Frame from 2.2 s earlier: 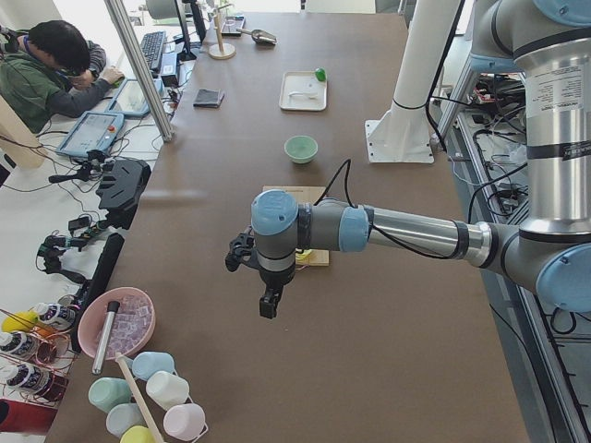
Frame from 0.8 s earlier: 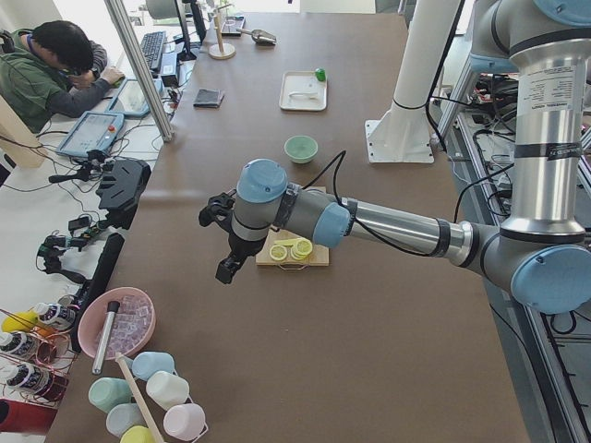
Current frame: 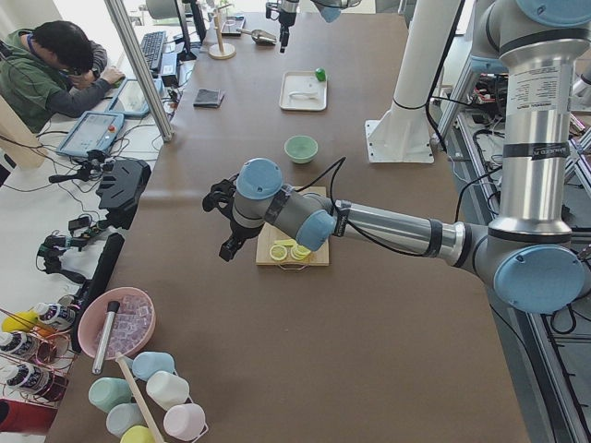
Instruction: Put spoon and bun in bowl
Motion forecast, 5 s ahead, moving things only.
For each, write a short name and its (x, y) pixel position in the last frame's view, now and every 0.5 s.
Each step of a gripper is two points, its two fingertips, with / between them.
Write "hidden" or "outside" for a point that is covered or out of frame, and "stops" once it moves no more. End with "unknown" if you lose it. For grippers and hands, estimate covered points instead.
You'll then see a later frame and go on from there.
white spoon: (304, 94) (304, 94) (304, 94) (304, 94) (304, 95) (305, 95) (303, 108) (301, 122) (299, 135) (297, 147) (295, 147)
robot's left gripper: (229, 257)/(250, 233) (233, 252)/(253, 229) (233, 252)/(253, 228) (234, 252)/(254, 229) (234, 252)/(254, 229) (235, 252)/(255, 229) (235, 252)/(255, 229) (235, 252)/(255, 229) (235, 251)/(255, 228) (236, 250)/(255, 227) (241, 228)/(256, 206)
robot's right gripper: (280, 51)/(278, 41) (286, 82)/(286, 71) (293, 95)/(294, 86) (295, 97)/(296, 89) (296, 97)/(296, 92) (295, 96)/(295, 94) (292, 103)/(293, 101) (290, 127)/(292, 125) (290, 137)/(292, 135) (286, 136)/(292, 131) (277, 114)/(285, 104)

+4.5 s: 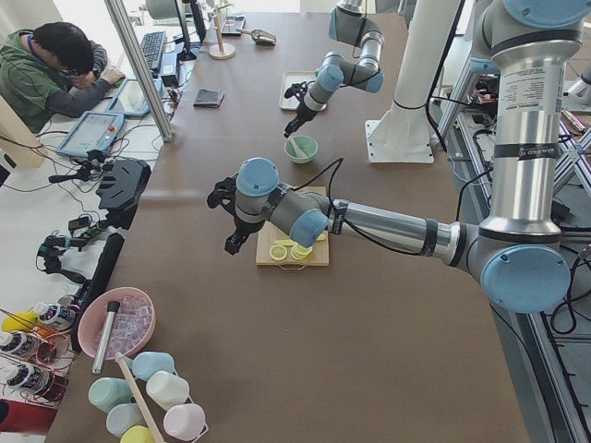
round white bun: hidden hidden (279, 214) (279, 213) (279, 211) (279, 209) hidden hidden hidden (305, 149) (305, 149)
robot's left gripper: (236, 250)/(255, 227) (241, 227)/(257, 205) (257, 206)/(268, 187) (265, 214)/(275, 196) (271, 218)/(280, 202) (271, 205)/(274, 199) (274, 168)/(275, 165) (296, 142)/(297, 140) (300, 142)/(305, 127) (290, 150)/(295, 131) (271, 184)/(280, 165)
robot's right gripper: (286, 135)/(292, 130) (276, 113)/(285, 102) (265, 81)/(268, 70) (264, 73)/(265, 64) (265, 74)/(266, 64) (265, 75)/(266, 65) (265, 75)/(266, 65) (266, 76)/(266, 66) (266, 76)/(267, 66) (267, 76)/(267, 65) (265, 61)/(263, 50)

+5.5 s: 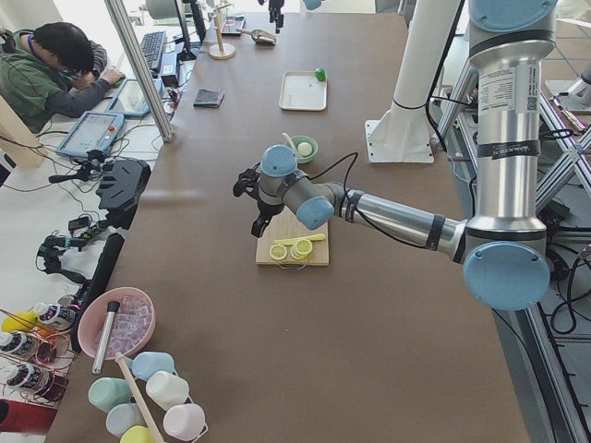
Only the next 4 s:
robot's left gripper: (259, 234)/(274, 212) (251, 294)/(270, 268) (278, 355)/(291, 321) (291, 337)/(298, 302) (288, 328)/(295, 293) stops
robot's right gripper: (274, 33)/(268, 23) (289, 12)/(283, 2) (295, 13)/(289, 4) (296, 10)/(291, 3) (300, 4)/outside stops

